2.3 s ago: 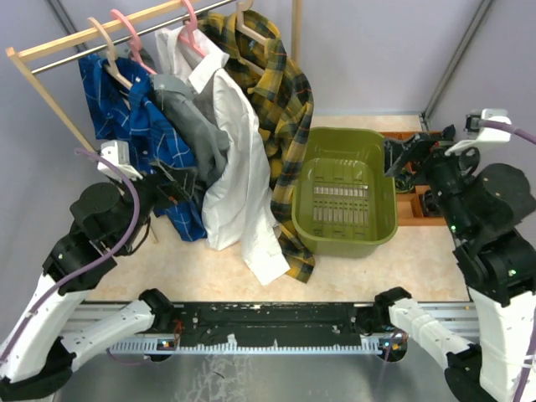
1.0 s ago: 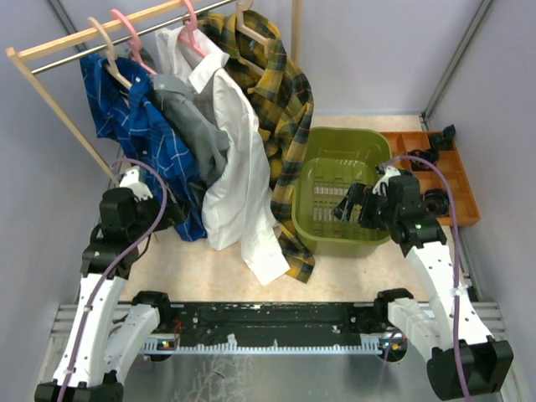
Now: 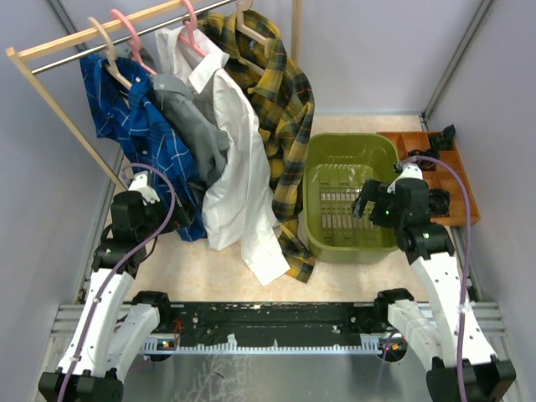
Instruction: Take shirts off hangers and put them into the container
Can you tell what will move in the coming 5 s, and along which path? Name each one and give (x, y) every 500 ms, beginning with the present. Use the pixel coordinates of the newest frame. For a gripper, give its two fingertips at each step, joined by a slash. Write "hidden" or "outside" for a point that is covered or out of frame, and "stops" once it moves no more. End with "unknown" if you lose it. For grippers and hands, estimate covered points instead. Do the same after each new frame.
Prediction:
yellow plaid shirt: (275, 130) (275, 130) (275, 130) (275, 130) (273, 130) (271, 131) (269, 133) (268, 135) (273, 140) (277, 144) (282, 151)
beige hanger: (246, 44) (246, 44) (246, 44) (246, 44) (245, 43) (243, 42) (243, 42) (244, 44) (256, 60) (268, 76) (279, 98)
robot's right gripper: (354, 204)/(383, 211) (335, 206)/(360, 209) (324, 189)/(339, 188) (309, 143)/(330, 141) (288, 87)/(311, 83) (269, 80)/(273, 78) (271, 89)/(272, 89) (271, 85)/(272, 85) (270, 78)/(271, 77) (287, 83)/(288, 82) (318, 148)/(319, 148)

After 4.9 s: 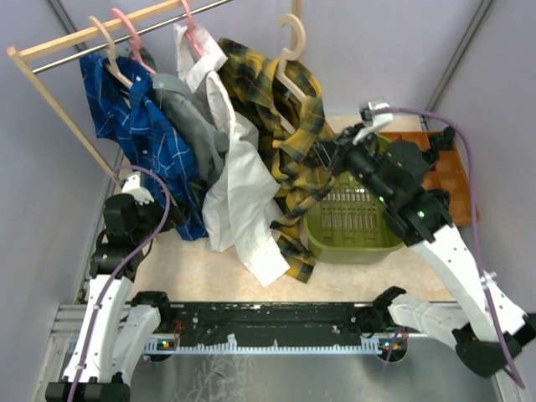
yellow plaid shirt: (281, 147) (284, 180) (280, 203) (262, 230) (267, 229) (272, 226) (282, 222) (313, 209) (334, 207) (343, 218) (353, 226)
beige hanger: (279, 90) (281, 158) (270, 194) (255, 222) (260, 214) (265, 204) (274, 191) (306, 160) (329, 148) (352, 163) (360, 180)
robot's left gripper: (166, 212)/(190, 206) (166, 213)/(190, 206) (166, 213)/(190, 207) (166, 213)/(190, 206) (153, 216)/(178, 205) (152, 213)/(177, 203) (139, 206)/(165, 198) (135, 206)/(161, 198) (153, 211)/(178, 204) (157, 212)/(181, 206) (159, 214)/(183, 206)
robot's right gripper: (312, 139)/(313, 138) (322, 206)/(323, 206) (324, 241)/(324, 240) (317, 254)/(317, 252) (316, 233)/(317, 232) (322, 214)/(323, 214) (320, 243)/(320, 242) (334, 202)/(335, 201) (400, 203)/(401, 202) (407, 196)/(409, 195) (459, 234)/(460, 233)

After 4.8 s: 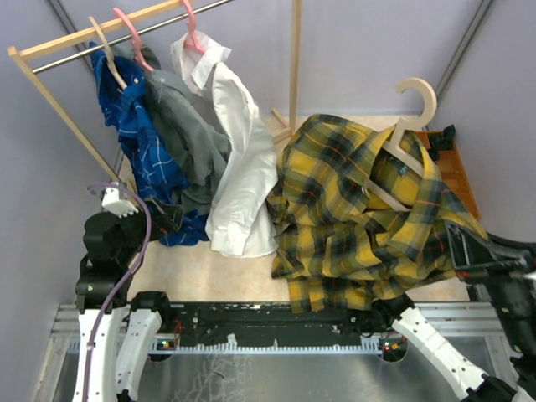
yellow plaid shirt: (365, 214) (328, 252) (283, 259) (283, 253) (284, 247) (285, 245) (285, 245) (284, 245) (284, 246) (278, 248) (273, 250)
beige hanger: (386, 162) (304, 218) (250, 234) (247, 230) (245, 225) (244, 223) (244, 223) (240, 225) (236, 227) (224, 228) (215, 230)
robot's left gripper: (159, 214)/(183, 207) (156, 214)/(180, 206) (142, 215)/(167, 206) (165, 206)/(187, 202) (195, 203)/(207, 207) (231, 212)/(240, 216) (243, 212)/(255, 211) (236, 210)/(248, 208) (239, 212)/(240, 212) (213, 208)/(216, 209) (207, 213)/(211, 213)
robot's right gripper: (449, 214)/(450, 214) (395, 246)/(395, 245) (292, 220)/(292, 219) (286, 178)/(287, 177) (300, 214)/(300, 213) (295, 220)/(295, 220) (297, 221)/(298, 220) (297, 226)/(298, 226) (296, 233)/(301, 224) (298, 231)/(302, 225) (307, 217)/(307, 217)

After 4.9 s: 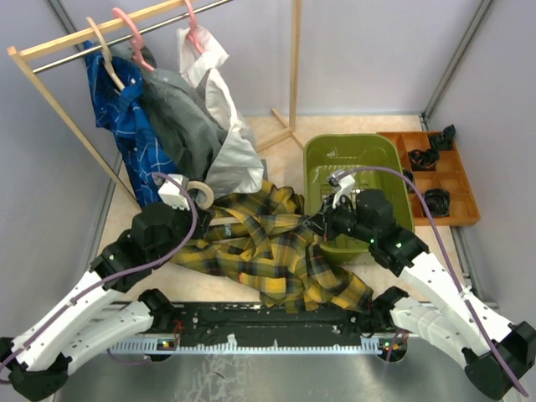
yellow plaid shirt: (273, 250) (272, 250) (271, 251) (270, 251) (267, 251) (266, 252) (265, 252) (264, 253) stops
beige hanger: (215, 229) (213, 232) (209, 234) (206, 234) (200, 234) (195, 234) (193, 234) (191, 234) (192, 234) (188, 234) (188, 234)
robot's left gripper: (208, 212)/(211, 212) (204, 216)/(208, 217) (200, 218)/(204, 218) (200, 218)/(204, 219) (198, 218)/(202, 219) (188, 217)/(192, 218) (187, 218)/(191, 219) (186, 217)/(190, 217) (188, 220)/(192, 220) (181, 219)/(185, 220) (182, 219)/(186, 220)
robot's right gripper: (304, 221)/(304, 221) (305, 208)/(314, 206) (288, 215)/(303, 204) (265, 226)/(269, 223) (294, 209)/(294, 209) (285, 220)/(300, 208) (266, 254)/(273, 242) (289, 213)/(289, 213) (267, 219)/(270, 218) (277, 211)/(292, 201) (239, 239)/(256, 220)

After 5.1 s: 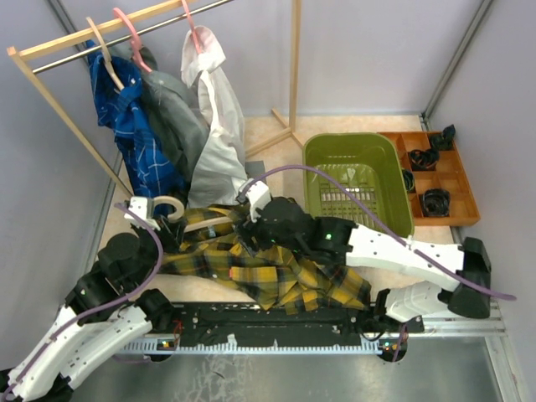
yellow plaid shirt: (262, 256) (263, 255) (260, 256) (260, 256) (259, 257) (255, 260) (254, 263) (254, 266) stops
beige hanger: (188, 234) (192, 232) (200, 235) (198, 235) (203, 236) (205, 240) (204, 241) (205, 243) (207, 246) stops
robot's left gripper: (182, 219)/(186, 219) (188, 218)/(192, 218) (197, 224)/(200, 225) (194, 225)/(197, 226) (213, 224)/(214, 225) (205, 233)/(206, 234) (202, 231)/(203, 232) (212, 232)/(213, 233) (212, 232)/(213, 234) (217, 225)/(223, 231) (215, 228)/(216, 228)
robot's right gripper: (239, 237)/(255, 220) (267, 208)/(268, 208) (272, 207)/(275, 206) (259, 214)/(271, 209) (277, 190)/(281, 190) (266, 200)/(277, 197) (257, 215)/(275, 207) (261, 225)/(275, 198) (245, 233)/(245, 229) (247, 248)/(247, 246) (260, 239)/(275, 216)

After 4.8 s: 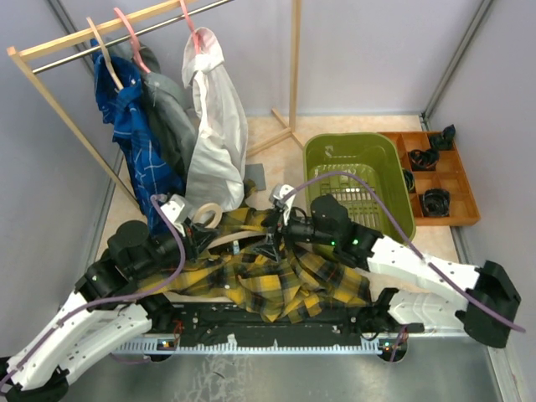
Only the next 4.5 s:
beige hanger: (209, 246) (209, 246) (208, 246) (195, 248) (202, 251) (208, 254) (213, 257) (212, 259) (217, 246) (231, 234)
robot's left gripper: (220, 229)/(220, 229) (214, 230)/(214, 230) (221, 234)/(221, 235) (201, 233)/(202, 233) (203, 229)/(203, 229) (213, 232)/(213, 233) (225, 244)/(225, 244) (220, 247)/(220, 248) (194, 220)/(212, 239) (183, 218)/(206, 229)
robot's right gripper: (250, 247)/(260, 225) (264, 229)/(278, 218) (272, 210)/(273, 210) (263, 215)/(270, 213) (267, 238)/(283, 218) (275, 237)/(289, 210) (278, 254)/(288, 226) (287, 258)/(287, 253) (292, 253)/(292, 252) (308, 243)/(308, 243)

